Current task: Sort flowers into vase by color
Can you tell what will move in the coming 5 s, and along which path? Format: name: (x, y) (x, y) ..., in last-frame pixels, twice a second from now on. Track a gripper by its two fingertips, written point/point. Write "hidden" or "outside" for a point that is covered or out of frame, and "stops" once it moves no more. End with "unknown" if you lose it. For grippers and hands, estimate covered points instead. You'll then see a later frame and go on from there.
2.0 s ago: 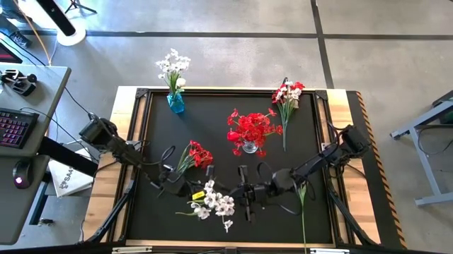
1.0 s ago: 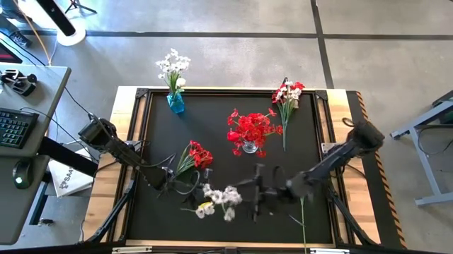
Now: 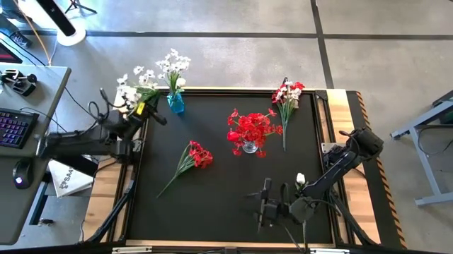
white flower bunch: (145, 95) (157, 85) (166, 80) (170, 81) stops
red flower bunch: (188, 164) (188, 164) (188, 164) (188, 164) (188, 164) (188, 164) (188, 164) (188, 164) (188, 164) (192, 166) (204, 186)
left gripper: (154, 98)/(156, 100) (163, 91)/(165, 93) (170, 88)/(172, 90) (167, 88)/(171, 97) (165, 103)/(168, 114) (177, 134)/(178, 143) (175, 147)/(180, 155) (173, 160)/(182, 167) (173, 169)/(181, 174) (179, 173)/(181, 175) (191, 184)/(192, 187)
right gripper: (243, 195)/(240, 210) (240, 195)/(237, 208) (238, 194)/(236, 207) (241, 193)/(238, 206) (256, 194)/(251, 207) (263, 205)/(261, 214) (263, 194)/(260, 204) (263, 182)/(258, 193) (260, 175)/(255, 185) (252, 177)/(247, 185) (236, 187)/(233, 198)

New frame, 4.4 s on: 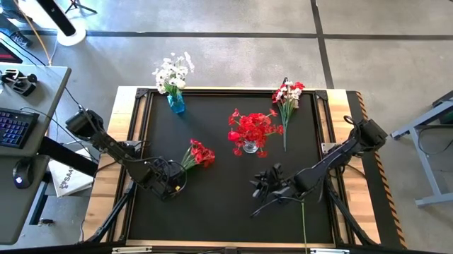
red flower bunch: (189, 162) (202, 182) (214, 201) (222, 205) (222, 206) (249, 203) (279, 172) (282, 150) (269, 135) (262, 130) (260, 130)
left gripper: (176, 171)/(179, 173) (189, 182)/(190, 185) (201, 193)/(201, 196) (210, 197)/(209, 200) (210, 195)/(208, 201) (209, 189)/(208, 197) stops
right gripper: (255, 175)/(249, 182) (239, 185)/(236, 195) (224, 195)/(223, 209) (212, 193)/(211, 205) (214, 198)/(214, 202) (246, 200)/(245, 202) (276, 175)/(274, 178) (279, 155)/(277, 157) (269, 140)/(267, 142) (264, 133)/(262, 136) (262, 132)/(260, 134)

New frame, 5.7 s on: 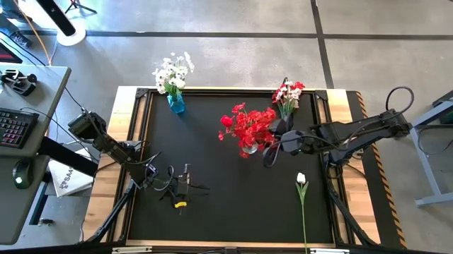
white tulip: (303, 206) (303, 206) (303, 206) (303, 206) (303, 206) (303, 206) (303, 206) (303, 206) (303, 206) (300, 206) (287, 203)
right gripper: (260, 131)/(258, 133) (259, 135)/(258, 138) (261, 135)/(259, 141) (264, 132)/(259, 143) (266, 131)/(257, 143) (264, 135)/(256, 146) (274, 140)/(266, 153) (293, 152)/(287, 167) (293, 179)/(302, 185) (296, 191)/(300, 192) (281, 194)/(283, 194)

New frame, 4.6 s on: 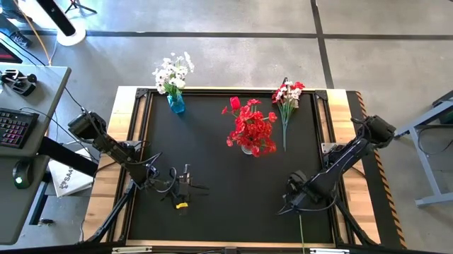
white tulip: (299, 206) (277, 203) (236, 202) (217, 202) (214, 201) (211, 201) (211, 205) (211, 210) (205, 210) (206, 210) (197, 188)
left gripper: (210, 188)/(209, 195) (205, 189)/(205, 196) (201, 193)/(199, 202) (205, 198)/(202, 208) (207, 199)/(204, 210) (209, 201)/(206, 212) (209, 203)/(206, 214) (206, 206)/(202, 217) (211, 207)/(206, 217) (210, 207)/(209, 210) (198, 191)/(198, 194)
right gripper: (297, 193)/(299, 193) (273, 196)/(274, 196) (235, 201)/(235, 203) (215, 200)/(215, 203) (212, 201)/(212, 204) (210, 201)/(209, 204) (210, 205)/(209, 208) (211, 208)/(210, 211) (205, 206)/(205, 210) (205, 203)/(205, 212) (222, 184)/(218, 200)

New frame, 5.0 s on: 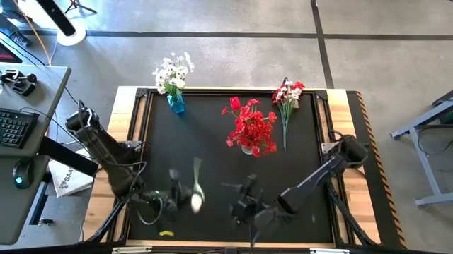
white tulip: (197, 188) (177, 154) (156, 120) (142, 92) (149, 88) (157, 84) (162, 80) (161, 77) (163, 77) (166, 79) (167, 82)
left gripper: (198, 191)/(198, 194) (178, 156)/(178, 158) (157, 121)/(159, 123) (142, 91)/(144, 94) (149, 86)/(151, 88) (155, 81)/(158, 83) (160, 76)/(163, 78) (160, 74)/(162, 76) (162, 74)/(164, 76) (164, 74)/(167, 79) (166, 73)/(167, 83)
right gripper: (222, 184)/(218, 200) (224, 183)/(221, 196) (227, 183)/(224, 193) (229, 182)/(226, 190) (227, 182)/(225, 190) (226, 182)/(223, 190) stops

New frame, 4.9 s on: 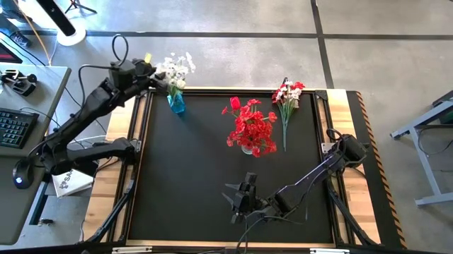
white tulip: (166, 81) (168, 86) (169, 89) stops
red and white flower bunch: (287, 108) (287, 108) (287, 108) (287, 108) (287, 108) (287, 108) (287, 108) (287, 108) (286, 109) (283, 120) (284, 136)
left gripper: (165, 73)/(167, 83) (168, 73)/(169, 84) (160, 68)/(164, 75) (164, 83)/(168, 88) (179, 115)/(181, 121) (190, 148)/(190, 156) (196, 175)/(197, 182) stops
right gripper: (224, 184)/(222, 193) (224, 184)/(222, 193) (226, 187)/(224, 195) (242, 183)/(239, 192) (266, 173)/(261, 183) (287, 156)/(278, 164) (290, 138)/(279, 140) (289, 127)/(280, 127) (286, 127)/(283, 128) (287, 137)/(284, 138) (288, 152)/(285, 153)

